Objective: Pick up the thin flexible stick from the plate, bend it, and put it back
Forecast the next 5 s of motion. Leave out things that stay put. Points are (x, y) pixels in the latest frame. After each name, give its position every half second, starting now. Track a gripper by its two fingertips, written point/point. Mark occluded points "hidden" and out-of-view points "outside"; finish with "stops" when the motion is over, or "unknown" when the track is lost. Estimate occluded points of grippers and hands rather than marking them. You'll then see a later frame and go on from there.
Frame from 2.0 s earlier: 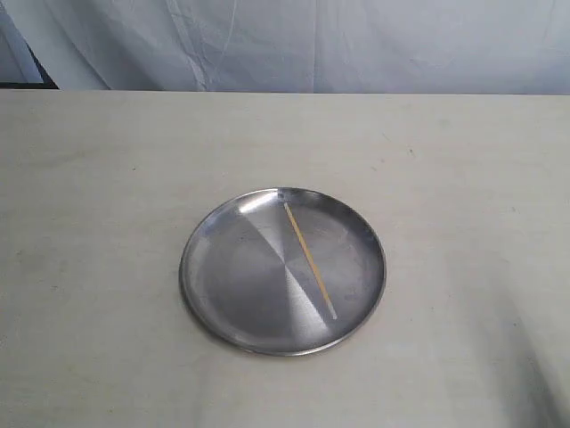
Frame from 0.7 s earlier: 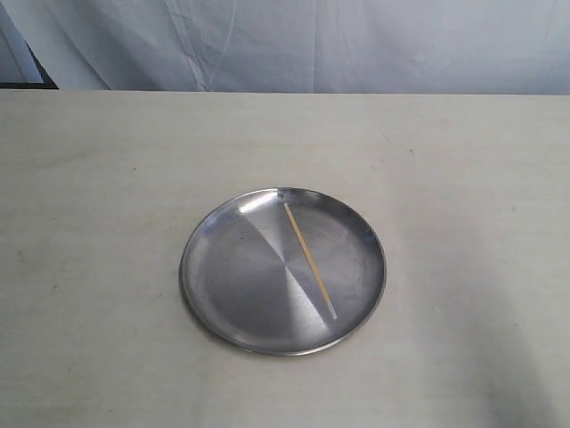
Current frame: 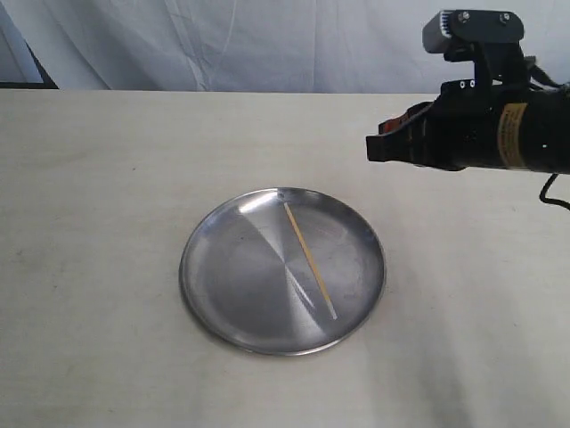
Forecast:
thin yellow flexible stick: (309, 259) (309, 259) (309, 259) (309, 259) (301, 261) (289, 253) (301, 237) (310, 234) (231, 244) (117, 262) (69, 273)
right gripper: (380, 131)/(387, 126) (411, 198)/(445, 180) (323, 292)/(387, 255) (313, 309)/(381, 269) (312, 309)/(353, 284) (312, 290)/(320, 285) (329, 279)/(337, 274) (344, 290)/(351, 284) (277, 318)/(284, 306) (190, 357)/(196, 340) (145, 368)/(152, 351)

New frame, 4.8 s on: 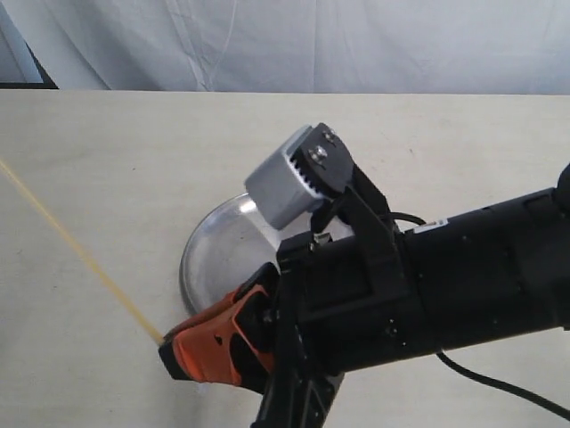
thin yellow flexible stick: (82, 253) (51, 304) (20, 354) (6, 375) (4, 375) (2, 376) (1, 392) (1, 417) (1, 388) (2, 378) (4, 354)
right gripper: (164, 357)/(170, 339) (117, 386)/(124, 369) (70, 415)/(77, 400) (42, 421)/(50, 406) (26, 413)/(36, 397) (11, 405)/(21, 387) (3, 411)/(12, 397) (0, 426)/(6, 421) (0, 407)/(5, 391) (1, 403)/(10, 386) (19, 407)/(35, 384)
left gripper: outside outside outside outside outside outside outside (20, 287)/(2, 266) outside (9, 267)/(0, 251) (7, 266)/(0, 250)

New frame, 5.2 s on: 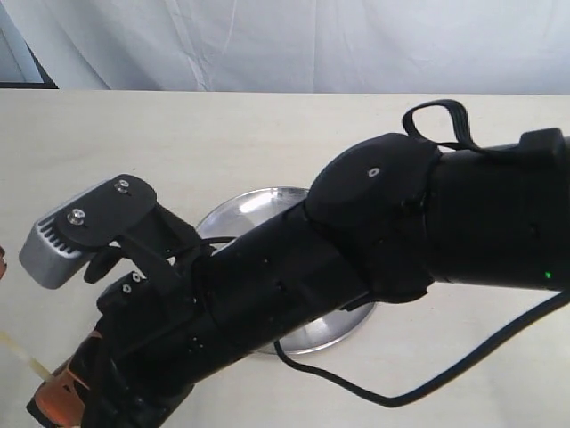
thin yellow flexible stick: (4, 339) (4, 352) (4, 340) (6, 323) (8, 303) (8, 302) (9, 307) (9, 309) (16, 319) (21, 309) (27, 282)
right gripper: (31, 407)/(48, 381) (32, 421)/(48, 395) (29, 405)/(48, 376) (20, 383)/(39, 357) (6, 356)/(27, 330) (3, 355)/(23, 328) (2, 369)/(25, 341) (13, 391)/(42, 359) (15, 416)/(47, 379) (19, 402)/(50, 367) (25, 365)/(55, 334)
left gripper: (5, 265)/(0, 250) (12, 264)/(0, 251) outside outside (12, 274)/(9, 259) (20, 272)/(7, 256) (24, 280)/(7, 259) (19, 276)/(3, 257) (30, 285)/(8, 261) (33, 288)/(12, 263) (34, 293)/(17, 265)

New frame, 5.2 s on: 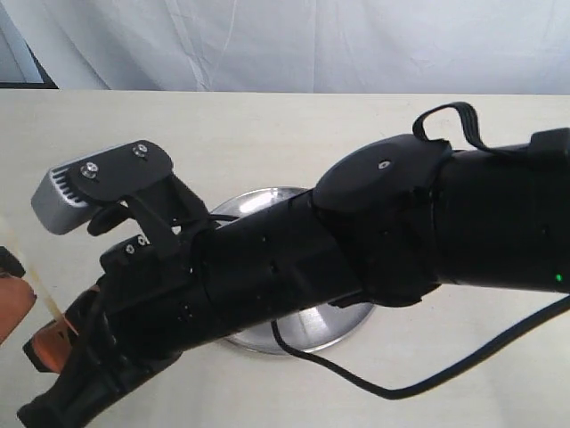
thin yellow flexible stick: (30, 272) (167, 206) (289, 159) (311, 229) (300, 267) stops
right gripper: (28, 350)/(57, 321) (176, 282)/(194, 267) (307, 231)/(316, 227) (325, 292)/(335, 288) (312, 288)/(333, 284) (337, 171)/(351, 164) (442, 37)/(448, 25) (481, 115)/(485, 102) (520, 193)/(522, 180) outside outside
left gripper: (34, 295)/(20, 266) (33, 293)/(19, 265) (31, 287)/(17, 262) (15, 259)/(3, 244) (13, 255)/(2, 243) outside outside outside outside outside outside

